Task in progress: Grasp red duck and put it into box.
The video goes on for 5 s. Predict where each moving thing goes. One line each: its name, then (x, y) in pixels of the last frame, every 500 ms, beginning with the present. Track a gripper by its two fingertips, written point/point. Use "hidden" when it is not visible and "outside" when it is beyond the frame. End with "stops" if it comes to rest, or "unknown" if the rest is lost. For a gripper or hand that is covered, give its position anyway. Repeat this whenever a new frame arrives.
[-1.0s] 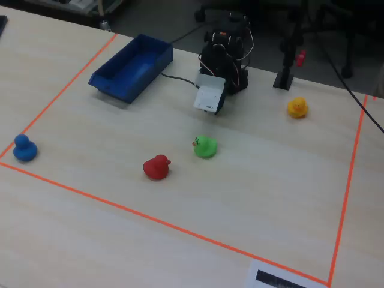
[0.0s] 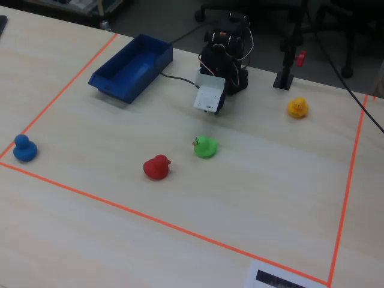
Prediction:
red rubber duck: (157, 167) (157, 167) (157, 167) (157, 167) (157, 167) (157, 167) (157, 167) (155, 167) (152, 166) (137, 139) (122, 95)
gripper: (208, 114)/(213, 115) (208, 114)/(213, 115) (208, 114)/(213, 115) (208, 114)/(211, 114) (201, 113)/(201, 113) (181, 104)/(181, 104) (156, 135)/(170, 140) (153, 161)/(168, 167) (147, 166)/(155, 169) (138, 156)/(142, 158) (110, 76)/(112, 79)

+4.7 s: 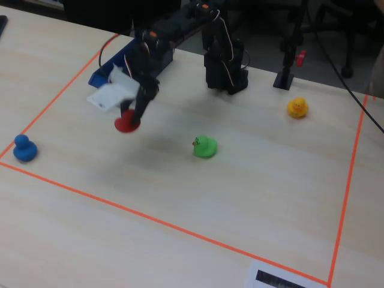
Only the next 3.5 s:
red rubber duck: (127, 122) (119, 78) (119, 57) (126, 70) (124, 78) stops
gripper: (125, 128)/(129, 131) (102, 56)/(102, 58) (120, 55)/(120, 58) (118, 64)/(119, 66) (116, 61)/(116, 70) (115, 59)/(115, 59) (199, 105)/(199, 105) (209, 114)/(209, 114)

